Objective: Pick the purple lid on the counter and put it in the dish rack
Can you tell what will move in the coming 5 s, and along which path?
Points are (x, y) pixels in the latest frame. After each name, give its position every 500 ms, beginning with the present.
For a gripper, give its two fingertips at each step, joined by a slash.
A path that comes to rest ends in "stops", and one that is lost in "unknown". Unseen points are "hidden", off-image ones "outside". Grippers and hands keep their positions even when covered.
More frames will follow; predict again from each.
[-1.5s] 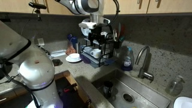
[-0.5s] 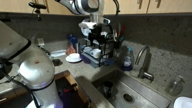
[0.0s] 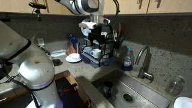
gripper: (100, 49)/(92, 46) (99, 48)/(91, 45) (94, 44)/(86, 42) (90, 43)/(82, 41) (89, 43)/(81, 41) (85, 44)/(77, 43) (82, 46)/(74, 46) (82, 49)/(75, 50) (83, 52)/(76, 54) (84, 55)/(78, 58) (86, 57)/(81, 60)

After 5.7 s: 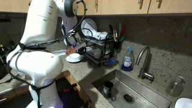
purple lid: (86, 56) (84, 48) (79, 42) (79, 38) (79, 34) (80, 31) (81, 31) (81, 30) (82, 29) (82, 29) (84, 30)
gripper: (85, 55)/(85, 56) (87, 47)/(87, 47) (83, 43)/(83, 43) (80, 37)/(80, 37) (79, 33)/(78, 33) (80, 30)/(80, 31) (80, 31)/(80, 31) (79, 30)/(78, 30) (79, 29)/(79, 29) (79, 29)/(78, 29) (80, 30)/(80, 31)

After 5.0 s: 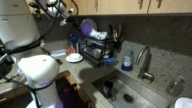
purple lid: (84, 30) (85, 30) (87, 29) (89, 29) (90, 28) (90, 28) (90, 28) (91, 29) (92, 30) (93, 32) (92, 33)
gripper: (80, 30)/(80, 31) (82, 31)/(82, 31) (83, 29)/(83, 29) (86, 28)/(85, 28) (87, 28)/(87, 28) (88, 26)/(88, 26) (88, 27)/(88, 27) (89, 28)/(89, 28) (89, 29)/(89, 29) (89, 30)/(88, 29) (87, 28)/(84, 28)

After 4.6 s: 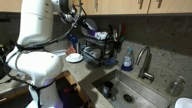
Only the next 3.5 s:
gripper: (89, 29)/(87, 29) (86, 27)/(83, 27) (82, 25)/(79, 25) (79, 27)/(75, 28) (77, 30)/(72, 31) (75, 33)/(70, 34) (75, 37)/(70, 38) (75, 39)/(71, 40)

